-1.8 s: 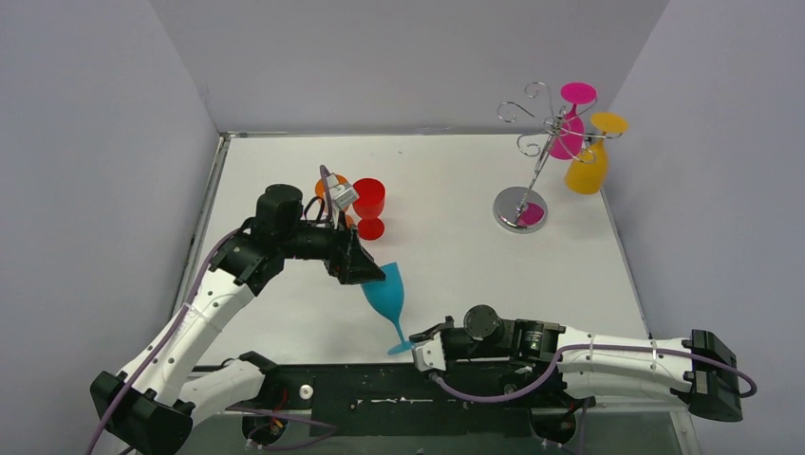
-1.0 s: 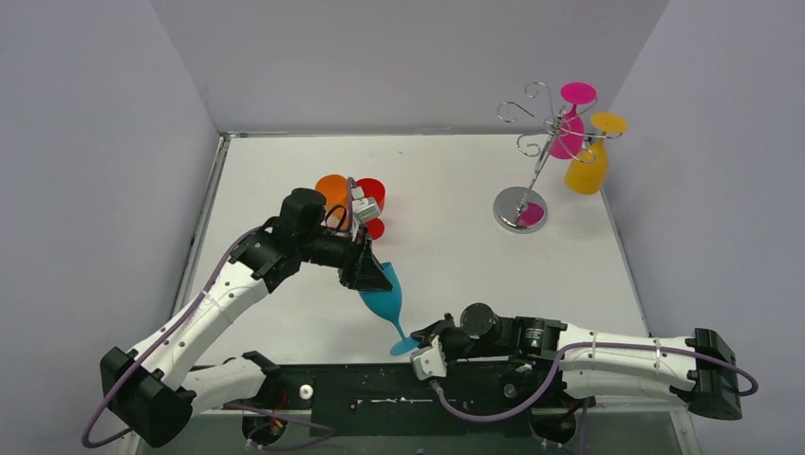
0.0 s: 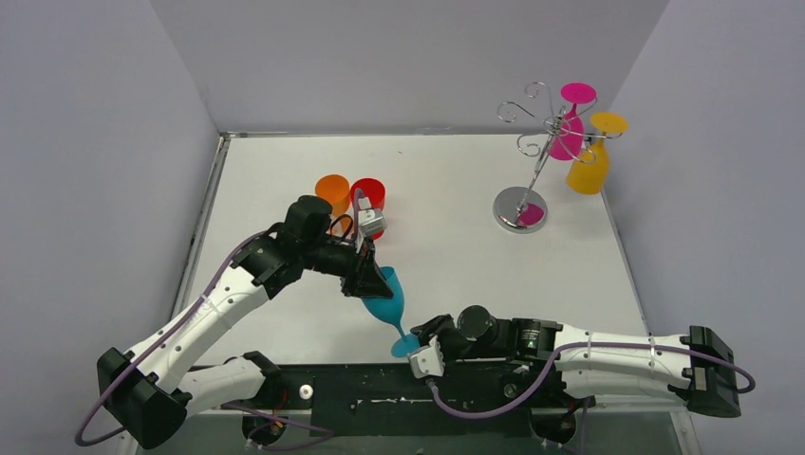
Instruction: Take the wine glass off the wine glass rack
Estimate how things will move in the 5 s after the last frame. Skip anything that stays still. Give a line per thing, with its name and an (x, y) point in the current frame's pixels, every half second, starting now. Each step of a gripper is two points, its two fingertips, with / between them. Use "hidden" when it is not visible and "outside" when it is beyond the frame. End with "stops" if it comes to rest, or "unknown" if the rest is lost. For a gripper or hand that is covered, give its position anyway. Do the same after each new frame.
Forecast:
blue wine glass: (389, 307) (382, 299) (371, 282) (365, 258) (367, 244) stops
robot's left gripper: (394, 295)/(394, 296) (389, 293)/(389, 293) (372, 272)/(372, 272) (376, 251)/(376, 251) (382, 235)/(382, 235) (382, 232)/(382, 232) (380, 231)/(380, 231) (379, 231)/(380, 231) (375, 226)/(383, 229) (367, 221)/(386, 228) (344, 234)/(368, 243)
robot's right gripper: (412, 341)/(410, 332) (405, 338)/(403, 322) (402, 330)/(407, 304) (421, 304)/(450, 276) (443, 286)/(481, 279) (451, 282)/(488, 275) (448, 285)/(486, 276) (446, 282)/(485, 274) (460, 276)/(499, 275) (486, 256)/(522, 267) (513, 213)/(548, 228)

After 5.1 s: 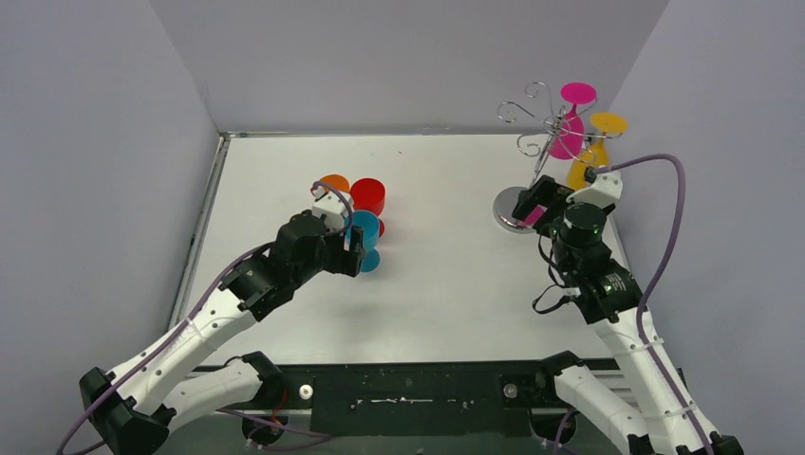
yellow wine glass: (594, 155) (594, 155) (594, 155) (590, 157) (574, 180) stops
pink wine glass: (571, 122) (571, 122) (571, 122) (571, 123) (577, 141) stops
robot's left gripper: (339, 242)/(364, 251) (331, 245)/(358, 255) (330, 247)/(357, 258) (332, 248)/(359, 260) (332, 249)/(359, 260) (332, 249)/(360, 260) (330, 249)/(358, 262) (319, 253)/(349, 269) (320, 254)/(351, 272) (320, 254)/(350, 272) (313, 255)/(345, 271)
robot's right gripper: (524, 193)/(562, 208) (556, 171)/(598, 188) (566, 150)/(606, 162) (555, 147)/(589, 154) (517, 150)/(553, 152) (503, 150)/(539, 152) (541, 136)/(586, 145) (605, 134)/(643, 158) (615, 141)/(637, 165) (602, 153)/(612, 166) (605, 155)/(608, 159)

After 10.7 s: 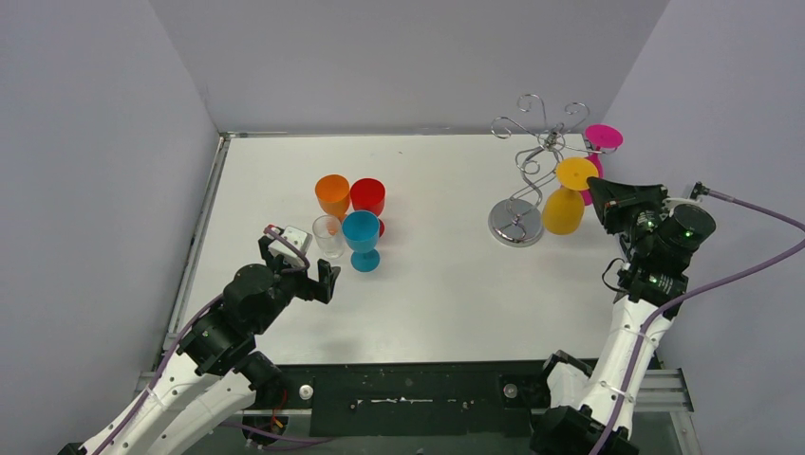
yellow wine glass: (569, 196) (567, 190) (563, 183) (569, 179) (580, 178) (591, 189) (589, 198) (565, 204) (522, 217) (462, 252) (417, 268)
robot's left gripper: (306, 252)/(340, 267) (306, 252)/(340, 267) (306, 252)/(340, 267) (306, 252)/(340, 266) (306, 252)/(340, 266) (306, 252)/(340, 266) (306, 252)/(340, 266) (307, 252)/(341, 267) (332, 257)/(361, 272) (376, 261)/(395, 275) (376, 267)/(391, 282)
robot's right gripper: (591, 180)/(591, 180) (592, 173)/(592, 174) (584, 167)/(584, 167) (596, 161)/(596, 161) (602, 163)/(602, 163) (609, 172)/(609, 172) (607, 186)/(607, 186) (578, 194)/(579, 194) (530, 210)/(530, 210) (476, 242)/(476, 242) (410, 273)/(410, 273)

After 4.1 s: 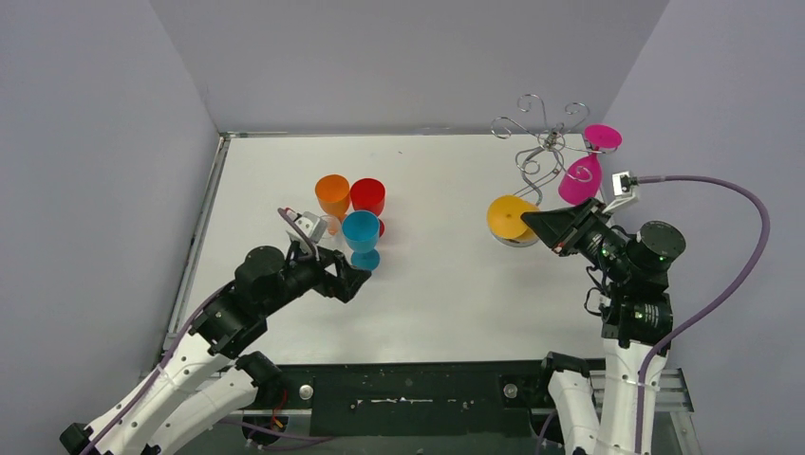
yellow wine glass: (513, 220) (448, 260) (409, 270) (398, 270) (395, 273) (391, 271) (391, 269) (398, 267) (405, 265) (407, 274) (396, 288)
robot's left gripper: (344, 256)/(371, 271) (380, 260)/(398, 275) (374, 271)/(389, 286) (379, 276)/(387, 285) (389, 284)/(389, 285) (390, 289)/(390, 289) (388, 286)/(388, 286) (390, 286)/(390, 286) (391, 281)/(394, 288) (384, 262)/(396, 285) (378, 261)/(393, 285)
robot's right gripper: (524, 213)/(525, 213) (453, 253)/(453, 253) (408, 269)/(408, 269) (400, 272)/(400, 272) (400, 277)/(400, 277) (397, 291)/(402, 280) (395, 295)/(396, 292) (394, 297)/(394, 295) (399, 293)/(399, 293) (408, 312)/(408, 311) (406, 330)/(406, 330)

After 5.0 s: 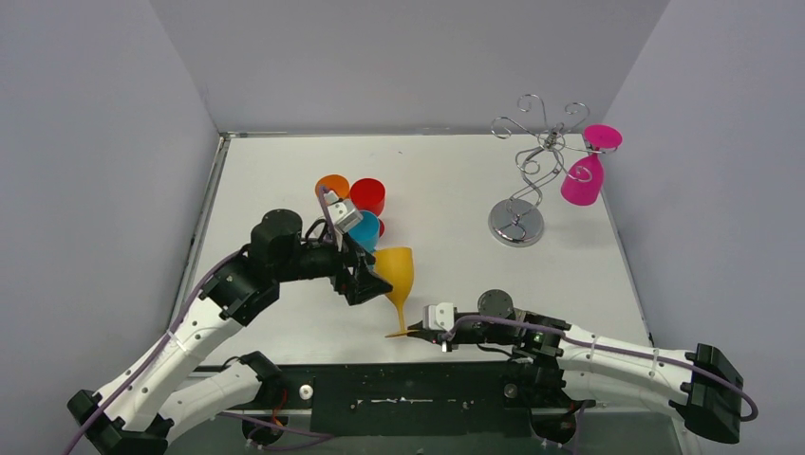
yellow wine glass: (395, 289) (391, 309) (393, 310) (391, 306) (386, 298) (358, 288) (324, 267) (318, 260) stops
robot's left gripper: (378, 262)/(393, 286) (380, 255)/(395, 278) (384, 275)/(393, 296) (389, 291)/(390, 294) (386, 293)/(386, 293) (363, 282)/(363, 282) (334, 258)/(334, 258) (331, 253)/(331, 253) (338, 256)/(338, 256) stops
robot's right gripper: (406, 331)/(406, 331) (411, 347)/(411, 347) (414, 349)/(414, 349) (414, 346)/(414, 345) (414, 344)/(411, 331) (414, 333)/(414, 311) (429, 287)/(458, 259) (460, 267)/(498, 266) (481, 255)/(515, 266) (488, 252)/(519, 268) (494, 254)/(525, 270)

